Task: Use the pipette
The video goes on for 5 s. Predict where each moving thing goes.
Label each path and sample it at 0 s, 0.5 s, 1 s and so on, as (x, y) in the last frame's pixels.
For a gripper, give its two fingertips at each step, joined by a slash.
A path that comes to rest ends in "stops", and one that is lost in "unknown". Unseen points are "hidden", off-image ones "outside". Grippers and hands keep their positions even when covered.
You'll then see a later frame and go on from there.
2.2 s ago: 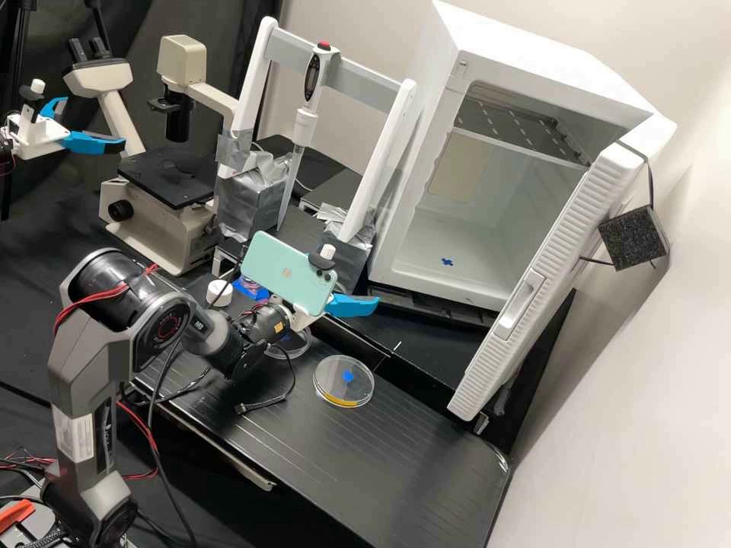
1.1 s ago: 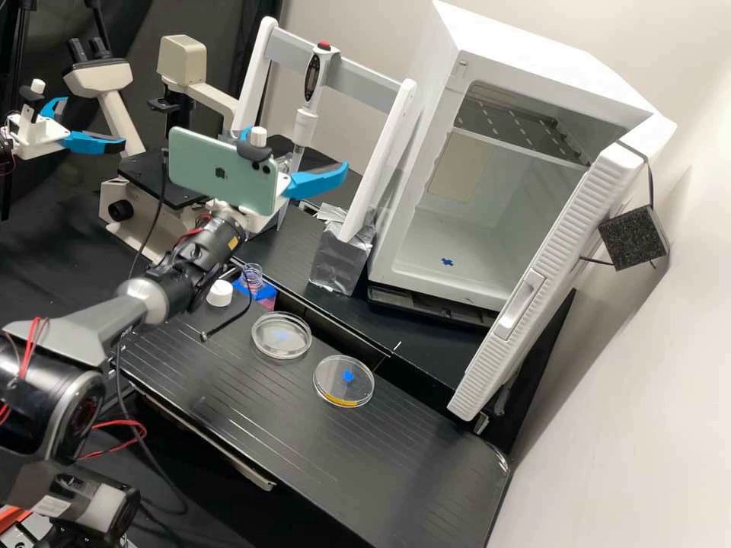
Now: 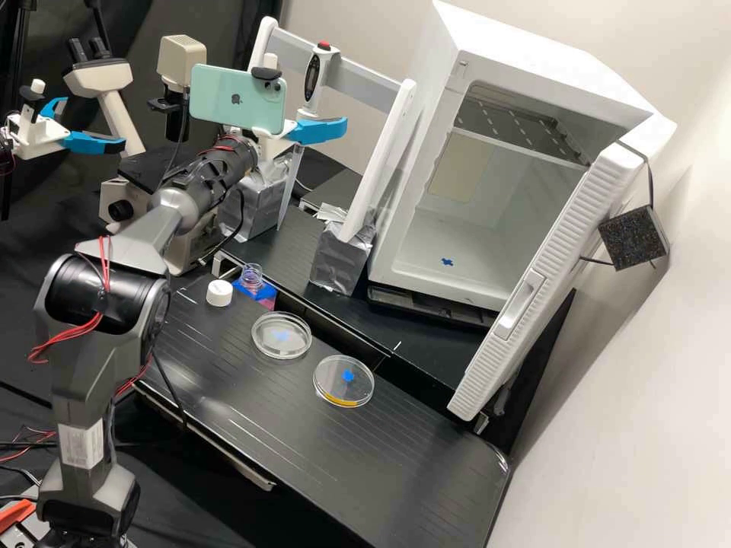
white pipette with red button: (304, 129) (304, 129) (304, 129) (304, 129) (306, 127) (303, 127) (302, 126) (314, 116) (325, 120) (314, 137) (297, 148)
robot's right gripper: (319, 113)/(294, 106) (335, 122)/(311, 116) (334, 123)/(310, 116) (329, 120)/(305, 114) (329, 122)/(304, 116) (326, 120)/(302, 114) (325, 119)/(300, 111) (335, 108)/(310, 98) (358, 112)/(334, 98) (328, 148)/(304, 133) (322, 149)/(296, 132)

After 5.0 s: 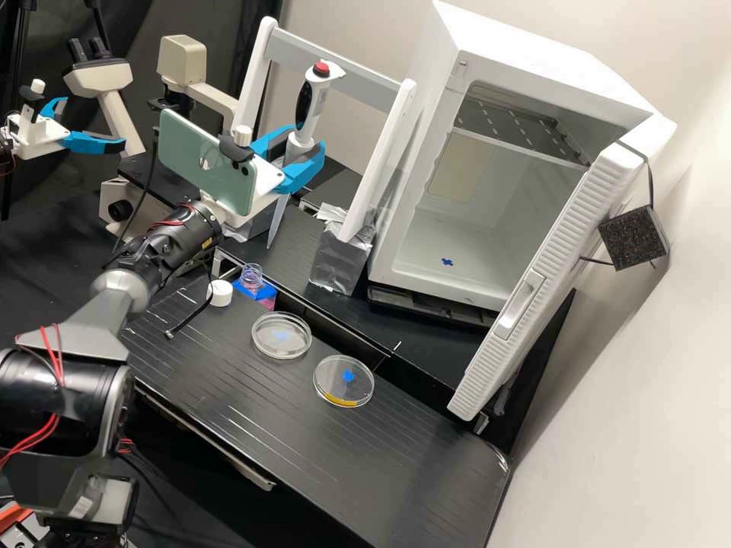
white pipette with red button: (297, 148) (287, 164) (279, 180) (267, 198) (260, 215) (262, 208) (264, 185) (270, 167) (296, 213) (299, 215) (292, 200)
robot's right gripper: (322, 149)/(296, 132) (301, 162)/(276, 147) (302, 180)/(279, 165) (290, 190)/(266, 176) (279, 216)/(256, 205) (282, 217)/(259, 204) (289, 184)/(264, 169) (289, 157)/(261, 144) (321, 219)/(295, 206) (327, 215)/(299, 199) (316, 207)/(288, 193)

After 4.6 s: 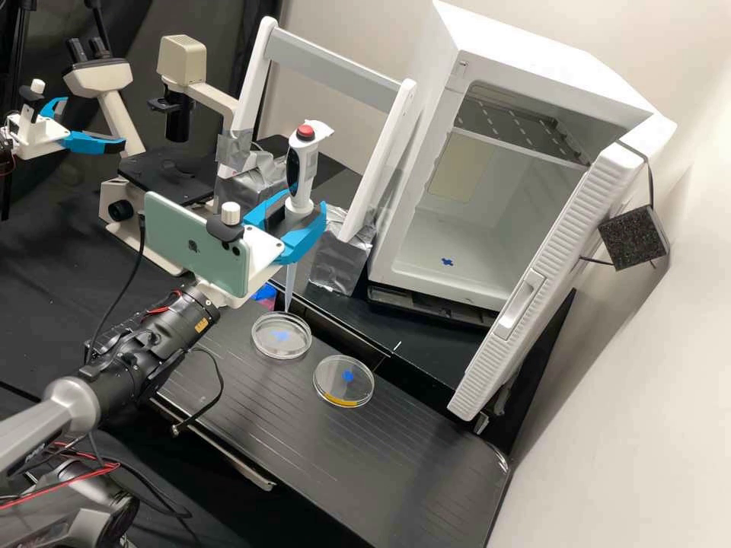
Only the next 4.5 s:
white pipette with red button: (298, 212) (290, 197) (287, 130) (288, 82) (298, 105) (305, 111) (312, 120) (312, 128) stops
robot's right gripper: (323, 212)/(296, 197) (315, 196)/(287, 183) (289, 103)/(258, 98) (317, 64)/(287, 59) (316, 105)/(289, 97) (326, 103)/(298, 94) (330, 116)/(304, 107) (338, 128)/(296, 114) (363, 136)/(282, 109) (363, 143)/(279, 107)

